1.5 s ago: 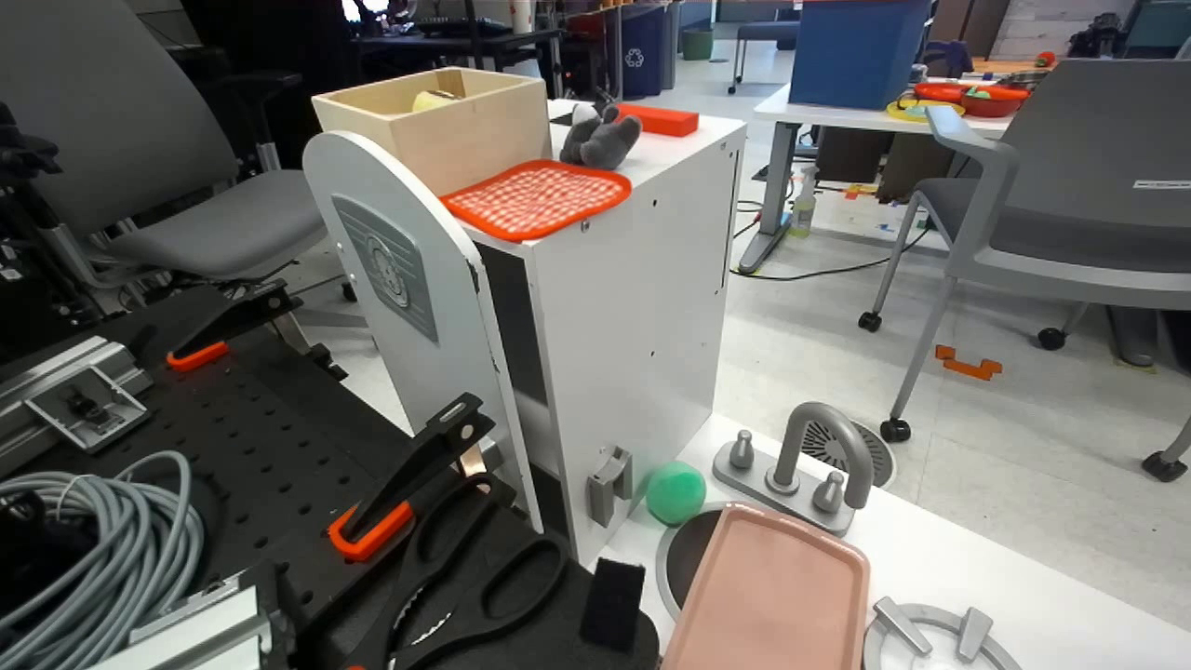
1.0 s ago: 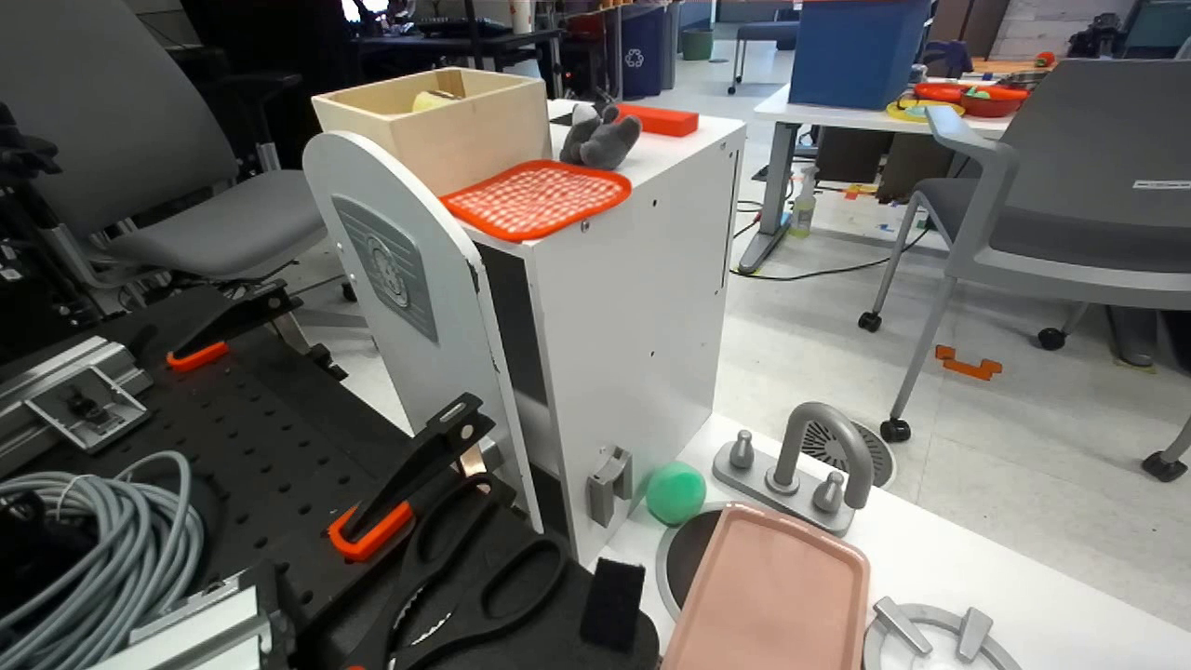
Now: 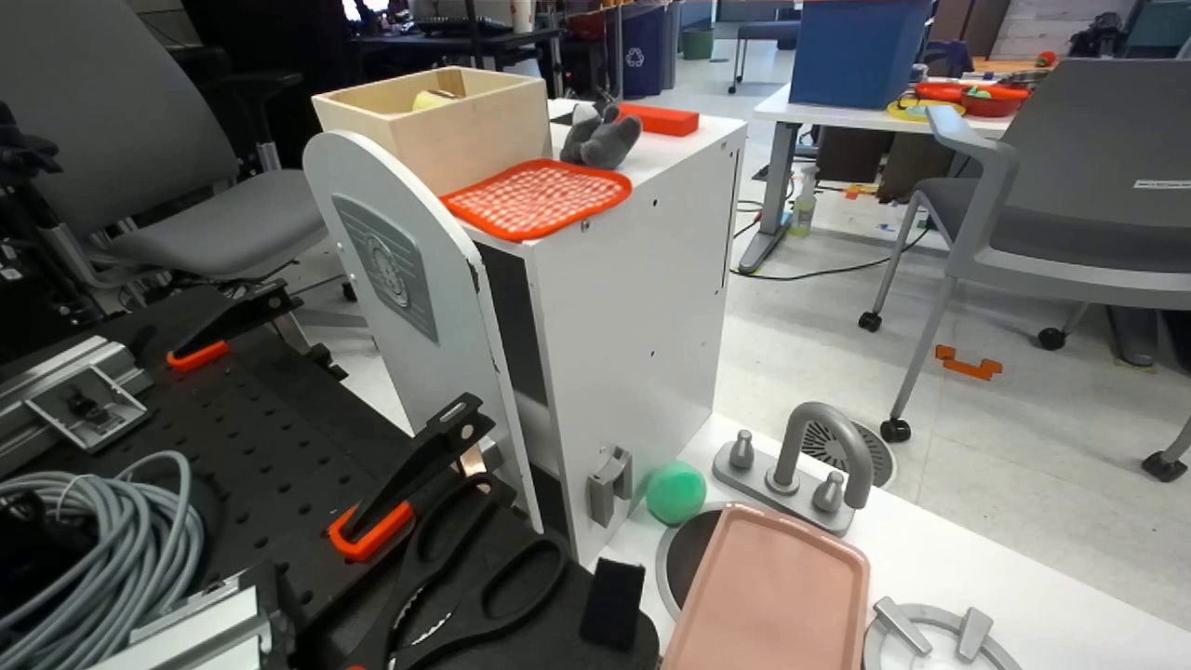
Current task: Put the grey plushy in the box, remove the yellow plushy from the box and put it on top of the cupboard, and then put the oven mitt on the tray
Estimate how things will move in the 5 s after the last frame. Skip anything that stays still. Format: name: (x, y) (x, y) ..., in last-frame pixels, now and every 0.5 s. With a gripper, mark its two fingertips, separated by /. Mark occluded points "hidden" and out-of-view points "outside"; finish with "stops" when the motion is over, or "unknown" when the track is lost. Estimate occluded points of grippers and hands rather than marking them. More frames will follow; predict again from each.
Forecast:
gripper: outside outside (709, 1)/outside (677, 38)/(587, 13) (677, 74)/(587, 46) (689, 90)/(605, 62) (653, 98)/(584, 63) (634, 109)/(575, 71) (635, 113)/(577, 74) (619, 137)/(568, 95) (613, 148)/(569, 108)

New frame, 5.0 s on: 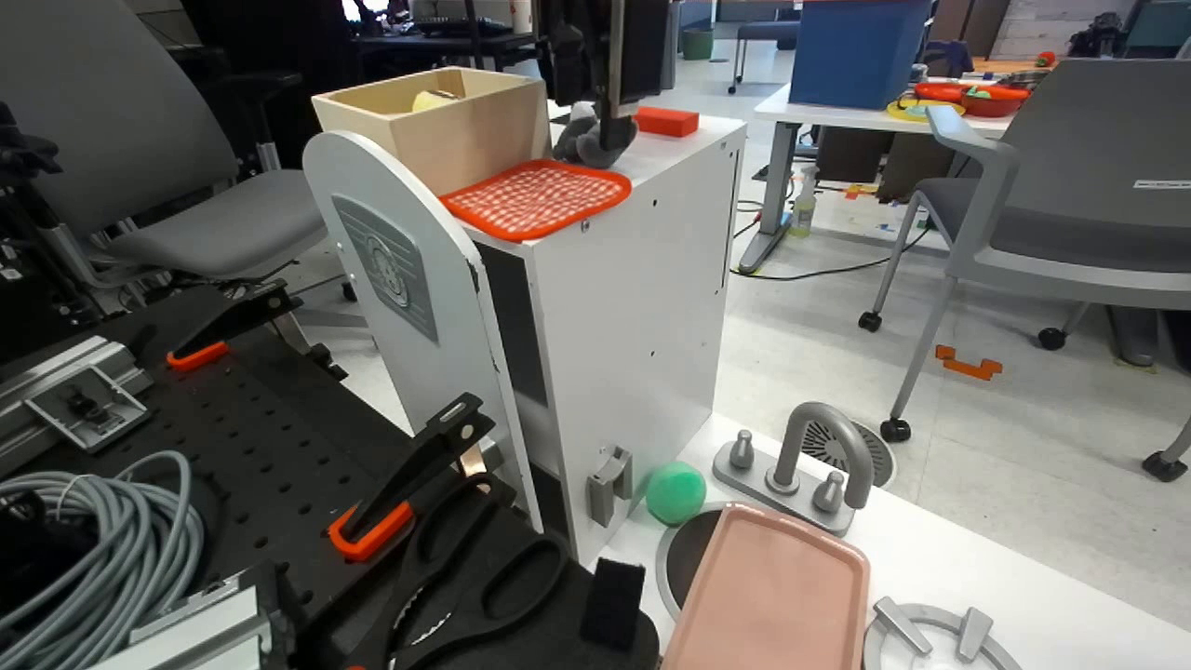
grey plushy: (594, 138) (597, 139) (605, 117) (610, 75) (532, 2) hidden hidden hidden hidden (400, 119) (400, 119)
gripper: (613, 148)/(569, 108) (607, 136)/(590, 121) (605, 116)/(601, 113) (610, 65)/(606, 62) outside outside outside outside outside outside outside

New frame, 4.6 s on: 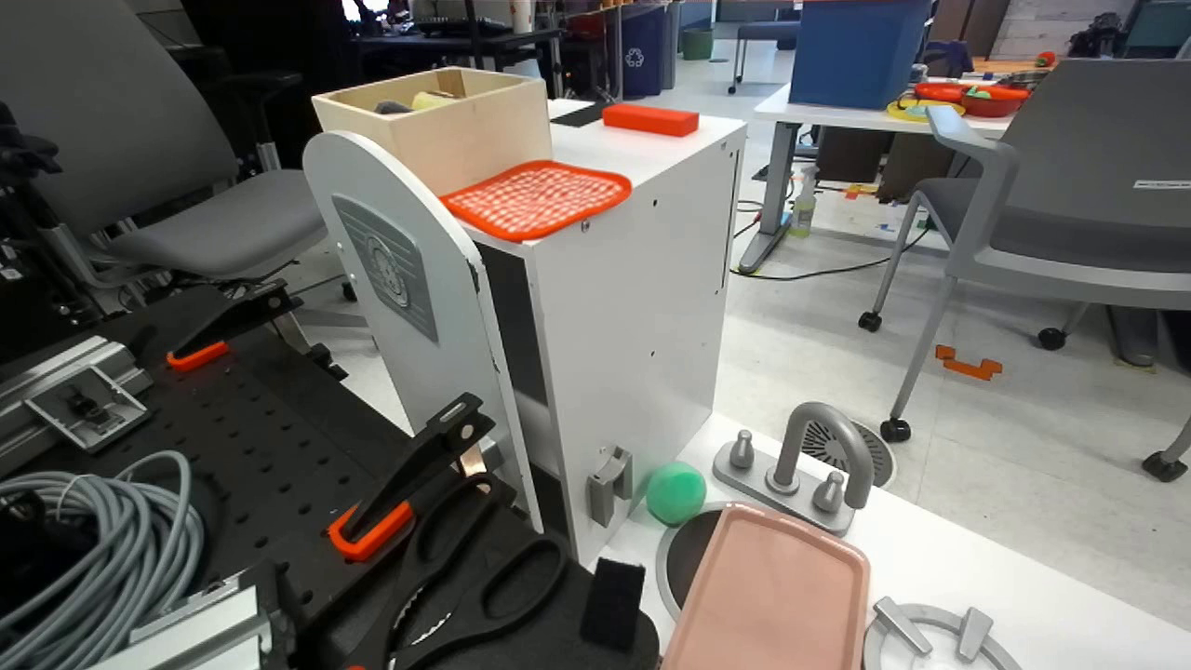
gripper: outside outside (462, 20)/(371, 15) (470, 40)/(379, 32) (477, 79)/(387, 67) (476, 92)/(387, 79) (473, 100)/(388, 86) (465, 121)/(395, 109) (448, 125)/(430, 122) (445, 119)/(440, 118) (447, 105)/(442, 104)

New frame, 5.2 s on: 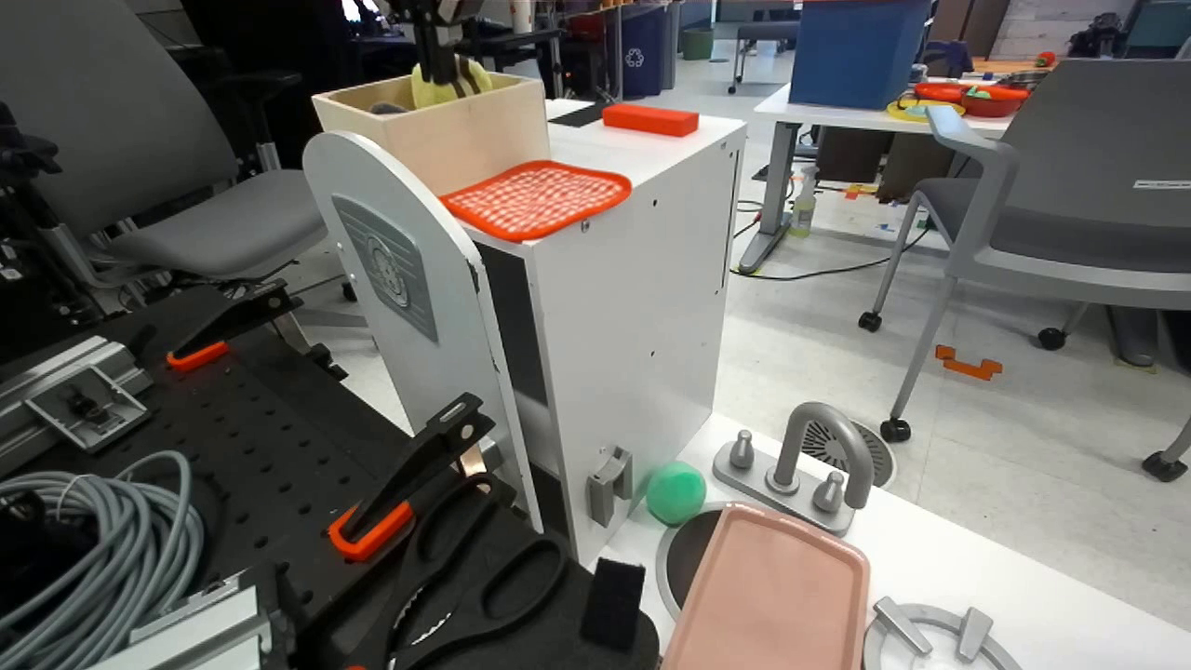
yellow striped bee plushy: (452, 91) (456, 35) (477, 1) hidden (549, 0) (557, 5) (580, 11) (606, 30) (613, 50) (628, 91) (635, 127)
gripper: (445, 81)/(440, 81) outside outside outside outside outside outside (594, 9)/(588, 9) (602, 39)/(597, 39) (617, 27)/(611, 27) (645, 27)/(593, 27)

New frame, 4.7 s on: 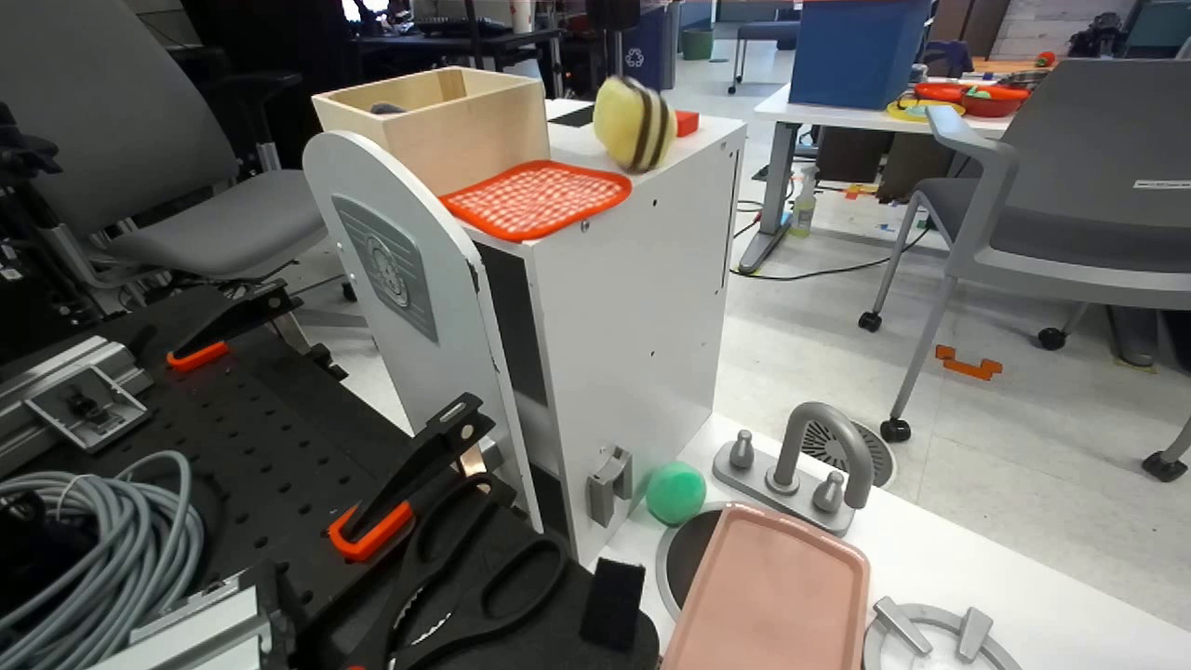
gripper: (626, 30)/(606, 30) (666, 11)/(585, 14) outside outside outside (571, 1)/(466, 4) (573, 0)/(467, 3) outside outside (579, 33)/(484, 9) (571, 80)/(485, 39)

